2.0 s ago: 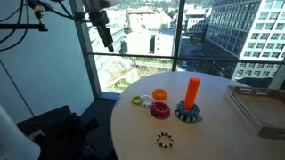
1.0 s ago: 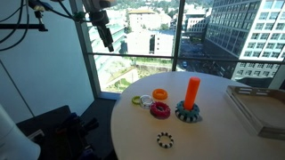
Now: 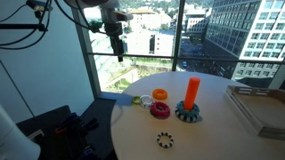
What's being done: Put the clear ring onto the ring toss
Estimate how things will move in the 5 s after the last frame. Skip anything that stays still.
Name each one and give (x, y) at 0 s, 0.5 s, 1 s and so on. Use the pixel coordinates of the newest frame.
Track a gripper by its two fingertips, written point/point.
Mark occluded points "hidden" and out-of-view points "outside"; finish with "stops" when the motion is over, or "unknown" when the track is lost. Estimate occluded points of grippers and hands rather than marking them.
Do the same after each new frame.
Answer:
gripper: (120, 61)/(116, 56) (124, 69)/(121, 63) (127, 75)/(125, 68) (130, 78)/(128, 70) (130, 79)/(128, 71) (131, 86)/(130, 77) (137, 94)/(136, 85) (142, 98)/(141, 88) (144, 101)/(143, 91) (145, 103)/(144, 93) (145, 103)/(144, 94)

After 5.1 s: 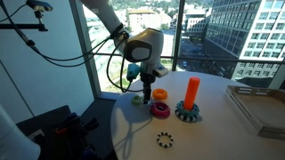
gripper: (145, 104)/(144, 94) (145, 103)/(145, 93) (146, 100)/(145, 90) (143, 100)/(143, 91) (139, 103)/(139, 93) (137, 103)/(138, 93) (139, 103)/(140, 93) (139, 103)/(140, 93) (141, 105)/(142, 95) (143, 106)/(144, 95) (145, 106)/(146, 95)

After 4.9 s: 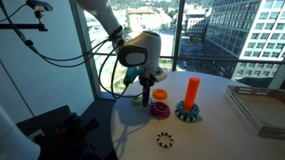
clear ring: (146, 101) (149, 98) (152, 90) (161, 81) (169, 75) (177, 71) (185, 71) (192, 74) (196, 75) (194, 78) (192, 89)
gripper: (144, 106)/(145, 95) (147, 103)/(148, 92) (152, 96)/(151, 86) (161, 87)/(159, 78) (167, 79)/(166, 71) (176, 76)/(175, 68) (184, 76)/(184, 68) (190, 79)/(191, 70) (195, 79)/(196, 70) (193, 84)/(194, 75) (191, 85)/(193, 76)

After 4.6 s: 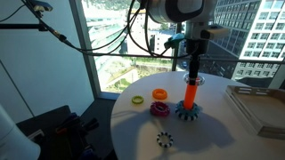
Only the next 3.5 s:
clear ring: (194, 79) (192, 91) (190, 103) stops
gripper: (192, 84)/(193, 75) (191, 85)/(193, 76) (189, 83)/(190, 74) (177, 76)/(175, 68) (158, 71)/(155, 64) (145, 63)/(141, 58) (135, 51)/(132, 47) (132, 44)/(129, 41)

